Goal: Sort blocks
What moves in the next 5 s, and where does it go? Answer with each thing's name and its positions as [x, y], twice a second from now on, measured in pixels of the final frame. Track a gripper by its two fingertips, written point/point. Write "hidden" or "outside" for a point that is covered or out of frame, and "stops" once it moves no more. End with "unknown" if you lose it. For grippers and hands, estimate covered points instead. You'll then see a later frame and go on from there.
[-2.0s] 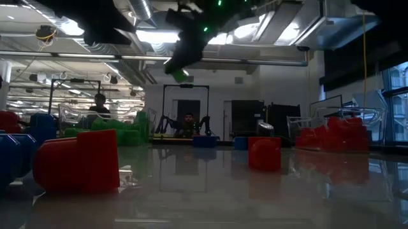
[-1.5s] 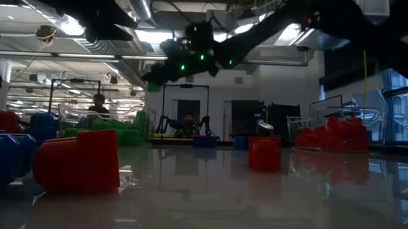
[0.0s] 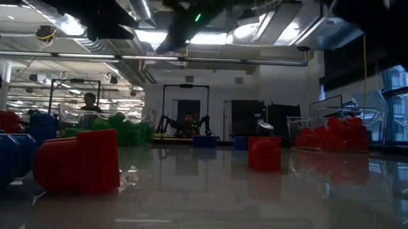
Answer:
red block: [265, 154] [265, 154] [265, 154] [265, 154] [265, 154] [269, 135] [276, 105] [283, 74] [294, 56] [307, 61] [313, 87]
robot's left gripper: [134, 36]/[138, 27] [134, 35]/[138, 25] [134, 36]/[138, 25] [133, 38]/[137, 27] [132, 39]/[136, 28] [132, 39]/[136, 28] [132, 39]/[136, 29] [131, 41]/[136, 30] [131, 41]/[136, 30] stops
robot's right gripper: [156, 53]/[159, 50] outside/[216, 8] [313, 27]/[264, 28] [302, 100]/[250, 84] [287, 137]/[236, 122] [286, 159]/[236, 142] [276, 164]/[252, 156] [292, 103]/[275, 100] [301, 55]/[294, 52] [312, 61]/[309, 59] [325, 89]/[324, 85]

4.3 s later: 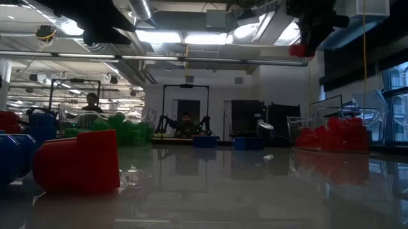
red block: [301, 51] [314, 74] [310, 104] [305, 134] stops
red block: [78, 162] [78, 162] [78, 162] [78, 162] [78, 162] [78, 162] [80, 162] [111, 161] [178, 156] [189, 155] [193, 154]
robot's right gripper: [306, 56]/[302, 53] [320, 76]/[319, 72] [323, 93]/[323, 86] [292, 89]/[290, 86] [242, 54]/[232, 55] [187, 78]/[173, 76] [96, 108]/[100, 106] [123, 139]/[112, 128] [199, 134]/[166, 119] [234, 134]/[183, 115] [231, 168]/[179, 141]

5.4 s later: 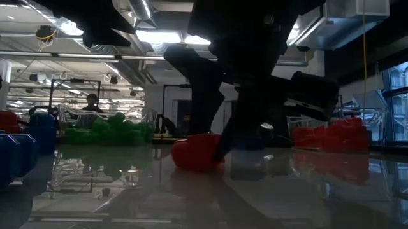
red block: [198, 153] [215, 143] [240, 105] [272, 92] [305, 88] [331, 90] [332, 118] [330, 126] [329, 131] stops
robot's right gripper: [216, 165]/[193, 152] [212, 151]/[202, 146] [228, 103]/[228, 102] [276, 50]/[276, 50] [316, 58]/[316, 58] [325, 88]/[325, 87] [330, 98]/[329, 93] [332, 80]/[321, 84] outside/[396, 62] outside outside

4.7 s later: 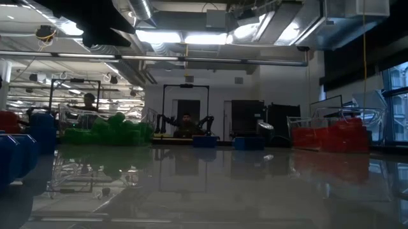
red block: hidden hidden hidden hidden hidden hidden hidden hidden [349, 59] [320, 68] [330, 98]
robot's right gripper: outside outside outside outside outside outside outside outside [336, 69]/[320, 66] [323, 72]/[317, 69] [332, 95]/[329, 89]

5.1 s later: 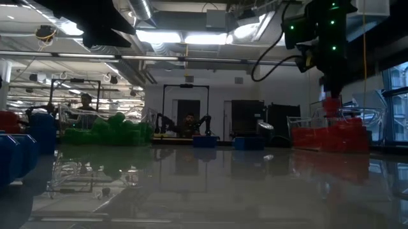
red block: [331, 107] [316, 128] stops
robot's right gripper: [335, 97]/[332, 90] [344, 102]/[337, 95] [354, 76]/[339, 78] outside outside outside outside outside outside outside [353, 63]/[346, 61]

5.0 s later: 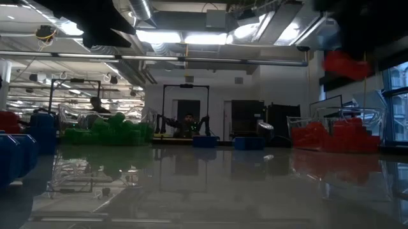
red block: [347, 65] [312, 68] [316, 87] [318, 109] [321, 131] [322, 135] stops
robot's left gripper: [131, 44]/[135, 34] [131, 45]/[135, 34] [130, 46]/[134, 35] [130, 46]/[134, 35] [141, 32]/[144, 20] [168, 6]/outside [166, 6]/outside [74, 61]/[76, 52] [33, 82]/[25, 78] [9, 114]/[2, 115] outside
robot's right gripper: [353, 63]/[346, 61] [315, 67]/[313, 65] [318, 86]/[318, 84] [319, 90]/[317, 81] [272, 63]/[265, 54] [273, 67]/[253, 55] [342, 77]/[296, 60] [312, 108]/[281, 86] [313, 117]/[282, 95] stops

